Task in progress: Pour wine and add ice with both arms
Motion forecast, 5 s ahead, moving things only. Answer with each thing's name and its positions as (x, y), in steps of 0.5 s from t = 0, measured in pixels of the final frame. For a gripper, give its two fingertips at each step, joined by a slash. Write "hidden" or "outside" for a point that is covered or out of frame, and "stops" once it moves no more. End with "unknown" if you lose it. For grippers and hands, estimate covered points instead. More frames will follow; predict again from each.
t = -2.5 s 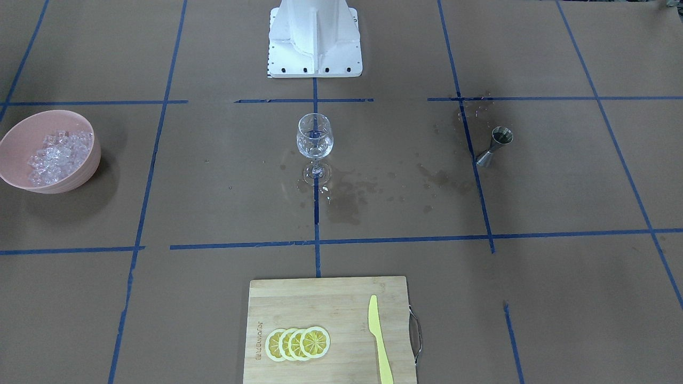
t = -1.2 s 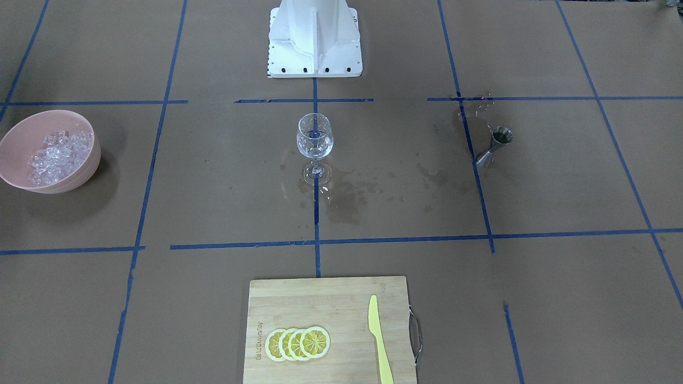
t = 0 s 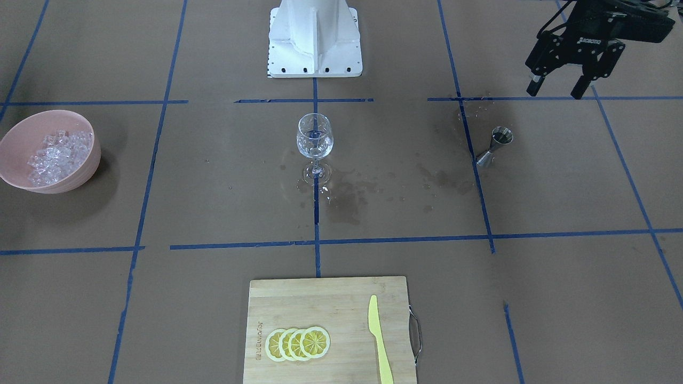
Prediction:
robot's left gripper: (575, 98)/(533, 95) (542, 96)/(508, 100) (516, 90)/(485, 96) (509, 94)/(477, 100) (500, 112)/(468, 117) (498, 123)/(466, 128) (503, 131)/(471, 137) (508, 146)/(478, 153) (513, 151)/(483, 159) stops

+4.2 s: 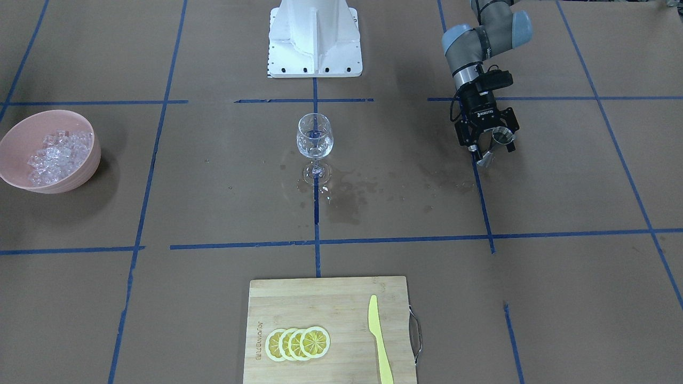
steel jigger: (494, 147) (494, 147) (494, 147) (494, 147) (494, 147) (490, 141) (482, 134) (464, 127) (446, 123) (426, 119) (405, 115)
robot's left gripper: (512, 152)/(482, 160) (509, 153)/(480, 161) (508, 154)/(480, 161) (507, 155)/(483, 162) (503, 159)/(491, 162) (497, 155)/(490, 157) (488, 150)/(480, 151) (468, 145)/(460, 146) (456, 145)/(447, 145) (429, 140)/(419, 140) (405, 138)/(395, 137)

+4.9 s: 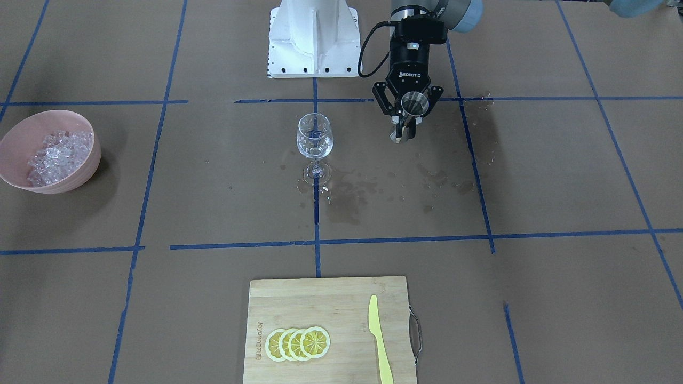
steel jigger: (409, 116) (394, 112) (379, 109) (367, 108) (358, 110) (349, 113) (349, 113) (350, 113) (352, 112) (353, 110) (352, 107)
robot's left gripper: (411, 138)/(401, 138) (390, 135)/(380, 134) (379, 130)/(368, 129) (374, 131)/(364, 131) (368, 134)/(359, 134) (355, 134)/(347, 134) (354, 133)/(347, 134) (355, 131)/(350, 133) (357, 129)/(353, 132) (357, 126)/(356, 129) (359, 124)/(358, 128)

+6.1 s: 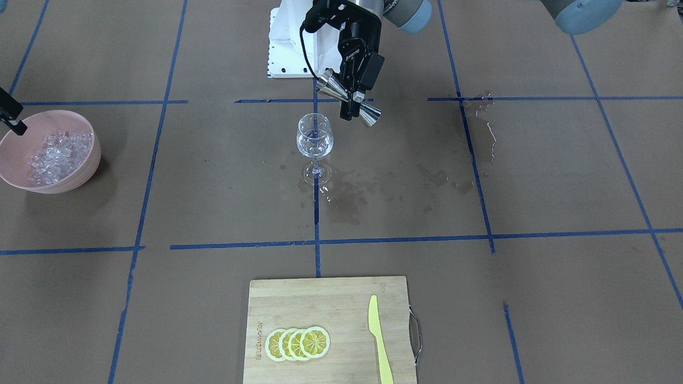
steel jigger: (348, 98) (352, 91) (356, 84) (364, 84) (377, 89) (384, 91) (386, 90) (387, 88) (387, 88) (389, 88) (393, 91)
clear ice cube: (53, 151) (53, 151) (53, 151) (53, 151) (53, 151) (53, 151) (53, 151) (53, 151) (53, 151) (49, 149) (36, 143)
robot's left gripper: (353, 116)/(347, 119) (357, 109)/(348, 110) (362, 105)/(351, 105) (368, 108)/(357, 106) (382, 113)/(371, 112) (389, 115)/(378, 114) stops
robot's right gripper: (23, 133)/outside (37, 137)/outside (49, 142)/(4, 142) (65, 145)/(21, 144) (67, 149)/(23, 148) (71, 150)/(27, 150) (72, 153)/(33, 154) (68, 154)/(38, 156) (68, 154)/(43, 155) (62, 153)/(53, 154) (49, 145)/(39, 146)

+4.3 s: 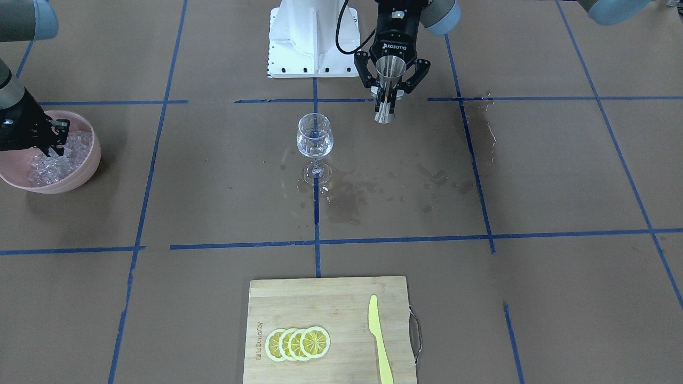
steel jigger: (387, 87) (391, 90) (406, 95) (441, 104) (468, 116) (480, 130) (500, 134) (519, 138) (516, 138) (512, 139) (506, 139)
clear ice cube: (53, 151) (41, 146) (33, 139) (32, 132) (46, 125) (82, 122) (121, 117) (157, 112) (169, 107) (180, 102) (188, 100)
robot's left gripper: (391, 111)/(379, 110) (391, 112)/(380, 110) (403, 118)/(392, 116) (444, 125)/(434, 124) (469, 136)/(459, 135) (480, 148)/(471, 147) (495, 155)/(487, 154) (521, 156)/(513, 156) (521, 158)/(513, 159) (517, 157)/(509, 157) (508, 156)/(500, 156)
robot's right gripper: (63, 154)/(52, 155) (56, 148)/(46, 149) (36, 139)/(26, 140) (33, 131)/(23, 133) (51, 126)/(41, 127) (92, 121)/(82, 122) (142, 116)/(132, 117) (169, 111)/(160, 112) (184, 104)/(175, 105) (193, 100)/(184, 103) (200, 98)/(191, 101)

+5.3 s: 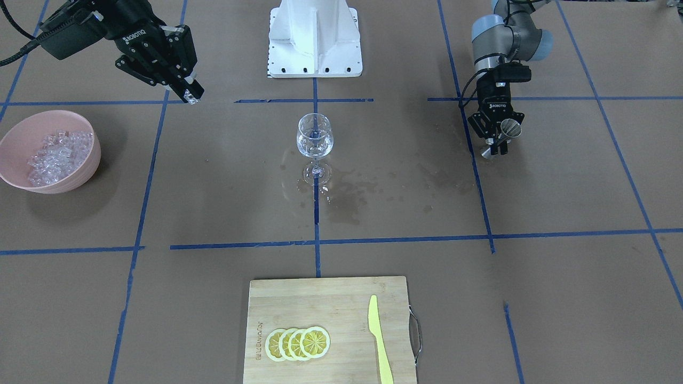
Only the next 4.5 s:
clear ice cube: (191, 99) (197, 98) (203, 97) (214, 98) (228, 99) (242, 106) (251, 110) (262, 114) (276, 116) (288, 118)
robot's left gripper: (504, 154)/(496, 155) (501, 153)/(493, 154) (500, 153)/(492, 153) (500, 153)/(490, 153) (506, 151)/(485, 151) (511, 146)/(477, 147) (512, 144)/(478, 144) (514, 139)/(480, 139) (509, 128)/(476, 125) (502, 116)/(469, 112)
robot's right gripper: (202, 98)/(193, 101) (206, 96)/(197, 99) (213, 95)/(204, 98) (223, 94)/(214, 97) (236, 96)/(228, 99) (251, 103)/(242, 106) (260, 109)/(251, 112) (273, 116)/(264, 118) (283, 115)/(274, 118) (300, 117)/(290, 120)

